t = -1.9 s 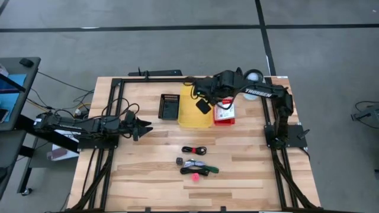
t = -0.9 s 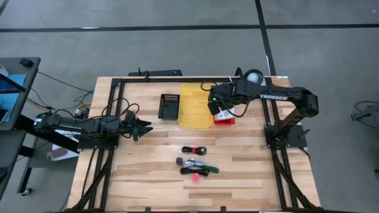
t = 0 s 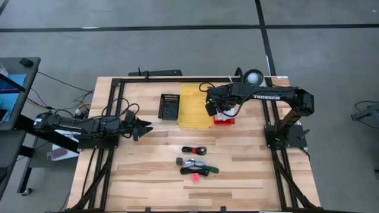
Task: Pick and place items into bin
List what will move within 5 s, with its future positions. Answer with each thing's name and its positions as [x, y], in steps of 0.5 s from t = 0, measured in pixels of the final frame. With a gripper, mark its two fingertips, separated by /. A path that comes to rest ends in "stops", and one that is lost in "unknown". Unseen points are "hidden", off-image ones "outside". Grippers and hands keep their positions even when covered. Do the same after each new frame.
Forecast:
robot's left gripper: [152, 124]/[153, 128] [152, 124]/[153, 128] [152, 124]/[153, 128] [152, 124]/[153, 128] [152, 124]/[153, 128] [152, 124]/[153, 128] [152, 124]/[153, 128] [150, 118]/[153, 124] [153, 132]/[151, 142] stops
robot's right gripper: [220, 108]/[222, 107] [220, 108]/[223, 107] [218, 108]/[224, 106] [215, 111]/[218, 109] [210, 131]/[212, 128] [206, 155]/[207, 151] [209, 152]/[211, 148] [219, 161]/[220, 156] [219, 158]/[221, 154] [217, 151]/[219, 147] [218, 145]/[219, 142]

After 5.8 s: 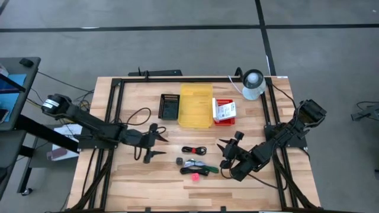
robot's left gripper: [169, 142]/[167, 152] [178, 149]/[176, 159] [179, 153]/[177, 163] stops

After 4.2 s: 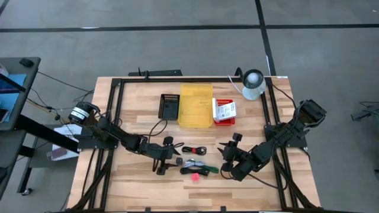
black charger cube: [179, 161] [179, 161] [179, 161] [179, 161] [179, 160] [178, 157] [178, 154] [177, 149] [175, 133] [173, 118] [171, 109]
robot's left gripper: [181, 156]/[179, 166] [181, 156]/[179, 166] [181, 154]/[179, 165] [183, 157]/[181, 167] [182, 157]/[181, 166] [182, 160]/[181, 165] [183, 160]/[181, 165] [179, 144]/[178, 150] [172, 116]/[174, 122] [169, 99]/[172, 104] [169, 97]/[172, 102]

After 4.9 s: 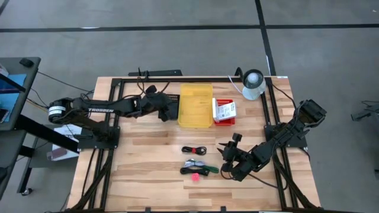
robot's left gripper: [169, 97]/[172, 102] [169, 96]/[173, 102] [171, 101]/[174, 107] [179, 123]/[179, 131] [181, 139]/[181, 148] [192, 156]/[192, 165] [197, 168]/[198, 177] [199, 173]/[200, 182] stops
robot's right gripper: [217, 148]/[219, 144] [217, 148]/[219, 144] [217, 148]/[219, 144] [217, 148]/[219, 144] [217, 148]/[218, 144] [218, 154]/[219, 150] [221, 160]/[221, 156] [223, 165]/[224, 160] [226, 167]/[226, 163] stops

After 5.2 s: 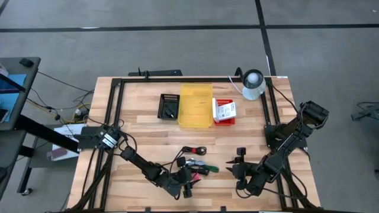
pink charger cube: [195, 177] [195, 177] [194, 179] [197, 180] [199, 178] [193, 166] [187, 148] hidden hidden hidden hidden
robot's left gripper: [199, 171]/[200, 179] [199, 172]/[200, 178] [199, 174]/[200, 181] [202, 177]/[203, 183] [203, 175]/[205, 181] [197, 161]/[199, 168] [189, 141]/[192, 147] [185, 117]/[188, 122] [177, 99]/[180, 104] [172, 97]/[175, 102] [169, 96]/[172, 101]
robot's right gripper: [226, 167]/[226, 163] [226, 167]/[226, 163] [226, 167]/[226, 163] [226, 167]/[226, 163] [226, 167]/[226, 163] [226, 167]/[226, 163] [226, 167]/[226, 163] [226, 167]/[226, 163] [227, 166]/[227, 161] [225, 163]/[225, 159] [223, 160]/[223, 155]

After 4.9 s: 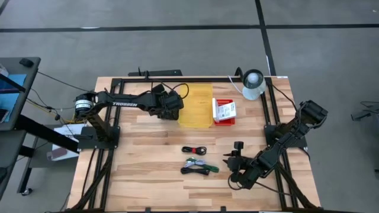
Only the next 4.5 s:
robot's left gripper: [168, 96]/[171, 101] [172, 96]/[176, 101] [175, 99]/[178, 104] [178, 113]/[181, 120] [167, 124]/[171, 130] [173, 146]/[174, 154] [179, 143]/[178, 150] [181, 146]/[178, 152] [186, 146]/[183, 152] [188, 140]/[187, 147]
robot's right gripper: [223, 159]/[223, 155] [223, 160]/[223, 155] [223, 160]/[223, 156] [218, 168]/[218, 163] [211, 161]/[212, 157] [210, 153]/[211, 149] [215, 149]/[216, 145] [218, 149]/[219, 145] stops

